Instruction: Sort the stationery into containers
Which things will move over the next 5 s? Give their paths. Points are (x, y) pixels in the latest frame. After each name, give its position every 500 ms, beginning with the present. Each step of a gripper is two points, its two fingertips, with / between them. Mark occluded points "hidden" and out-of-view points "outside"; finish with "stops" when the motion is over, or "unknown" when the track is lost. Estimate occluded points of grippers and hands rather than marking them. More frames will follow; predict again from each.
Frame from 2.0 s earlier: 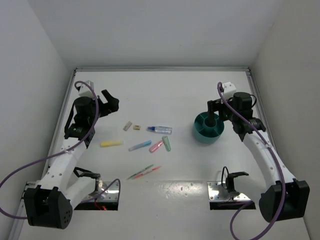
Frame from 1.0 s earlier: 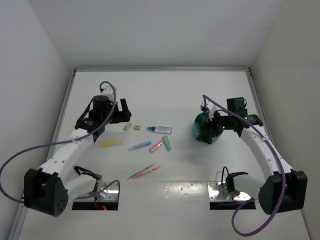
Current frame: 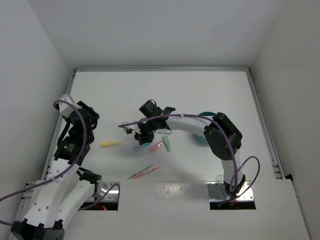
blue highlighter: (140, 145) (140, 145) (140, 145) (141, 141) (149, 129) (175, 119) (201, 110) (211, 106) hidden hidden (212, 124)
robot's left gripper: (83, 113)/(90, 107) (72, 117)/(81, 108) (72, 117)/(81, 108) (72, 117)/(81, 108) (72, 117)/(81, 108) (75, 117)/(84, 108) (80, 115)/(90, 107) (83, 115)/(92, 107) (83, 114)/(92, 107) (84, 114)/(93, 106) (104, 125)/(107, 123)
robot's right gripper: (140, 143)/(139, 139) (136, 148)/(134, 142) (135, 151)/(134, 143) (135, 146)/(134, 145) (137, 110)/(138, 108) (190, 99)/(192, 98) (206, 102)/(208, 102) (209, 102)/(211, 102) (210, 107)/(212, 107) (207, 109)/(213, 109) (191, 94)/(200, 89)

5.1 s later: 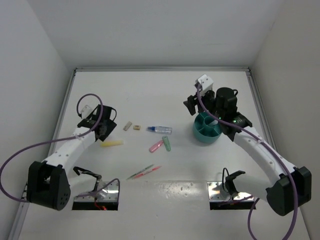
yellow highlighter: (112, 143) (112, 143) (112, 143) (112, 143) (121, 134) (153, 112) (190, 106) (208, 103) (214, 110) (214, 113) (212, 116)
robot's left gripper: (105, 134)/(111, 126) (107, 145)/(112, 132) (106, 149)/(110, 137) (105, 148)/(109, 138) (107, 140)/(109, 137) (151, 101)/(155, 100) (194, 96)/(196, 97) (210, 99)/(211, 101) (215, 104)/(217, 106) (215, 108)/(217, 110) (213, 111)/(215, 114)
robot's right gripper: (185, 101)/(195, 93) (185, 112)/(195, 104) (186, 111)/(196, 103) (187, 111)/(197, 103) (194, 105)/(195, 105) (221, 93)/(224, 93) (247, 90)/(247, 90) (250, 92)/(250, 92) (251, 93)/(251, 93) stops

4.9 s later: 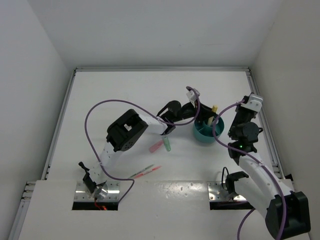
robot's left gripper: (213, 111)/(215, 113) (210, 112)/(213, 117) (198, 91)/(198, 91) (138, 108)/(151, 104) (84, 112)/(101, 101) (82, 115)/(99, 104) (83, 115)/(99, 104) (83, 115)/(99, 104) (84, 114)/(101, 105) (89, 113)/(106, 104) (93, 114)/(110, 106)
robot's right gripper: (252, 93)/(252, 93) (253, 93)/(253, 93) (242, 92)/(254, 95) (194, 108)/(205, 95) (156, 129)/(157, 120) (153, 131)/(155, 122) (158, 135)/(160, 126) (158, 131)/(159, 128) (176, 87)/(180, 84) (208, 89)/(214, 87) (220, 89)/(226, 88)

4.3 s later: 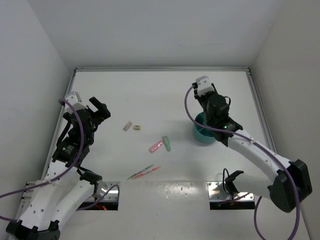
clear bottle with blue cap: hidden hidden hidden (211, 103) (210, 106) (211, 107) hidden hidden (210, 116) stops
robot's left gripper: (87, 113)/(104, 104) (92, 114)/(109, 106) (94, 113)/(112, 106) (95, 113)/(112, 106) (95, 113)/(112, 106) (95, 113)/(112, 106) (95, 113)/(112, 106) (101, 111)/(112, 108) (125, 124)/(134, 124) (124, 121)/(136, 124) (107, 116)/(123, 115)
robot's right gripper: (204, 89)/(209, 87) (220, 88)/(225, 87) (214, 94)/(219, 92) (206, 102)/(210, 100) (205, 106)/(208, 103) (205, 107)/(209, 104) (205, 110)/(209, 106) (205, 109)/(210, 104) (200, 96)/(201, 94) (175, 130)/(176, 129) (165, 142)/(170, 135)

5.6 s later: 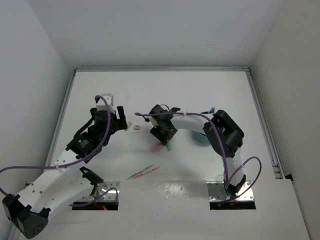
green translucent correction tape: (167, 143) (169, 142) hidden hidden (206, 111) (205, 113) (204, 115) (204, 116) (203, 116) hidden hidden
robot's left gripper: (108, 116)/(124, 115) (109, 116)/(125, 116) (115, 117)/(130, 118) (116, 118)/(131, 119) (117, 118)/(132, 120) (117, 118)/(132, 120) (117, 118)/(133, 120) (117, 118)/(133, 120) (117, 118)/(133, 120) (117, 118)/(133, 120) (112, 117)/(125, 117)
robot's right gripper: (165, 144)/(170, 138) (167, 140)/(170, 138) (176, 117)/(178, 114) (191, 105)/(191, 101) (201, 112)/(200, 108) (205, 114)/(203, 111) (203, 119)/(201, 116) (204, 118)/(202, 116) (203, 120)/(200, 116) (198, 117)/(196, 115) (165, 125)/(159, 107)

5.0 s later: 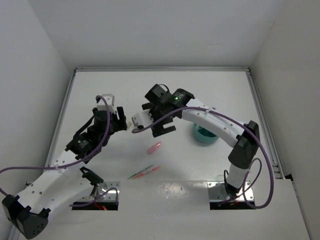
pink translucent correction tape: (154, 148) (154, 148) (154, 148) (154, 148) (154, 148) (154, 148) (155, 148) hidden hidden (193, 104) (195, 108)
robot's left gripper: (110, 116)/(124, 116) (102, 115)/(117, 113) (89, 116)/(104, 110) (86, 116)/(101, 110) (83, 117)/(98, 110) (83, 117)/(98, 110) (84, 117)/(98, 111) (85, 117)/(99, 111) (89, 117)/(103, 111) (90, 116)/(105, 111) (93, 116)/(108, 111)
robot's right gripper: (165, 128)/(158, 111) (157, 143)/(155, 140) (162, 150)/(156, 143) (157, 151)/(152, 144) (155, 151)/(150, 144) (155, 151)/(152, 146) (155, 150)/(154, 147) (157, 123)/(158, 120) (187, 98)/(190, 96) (190, 104)/(193, 102) (194, 107)/(197, 105)

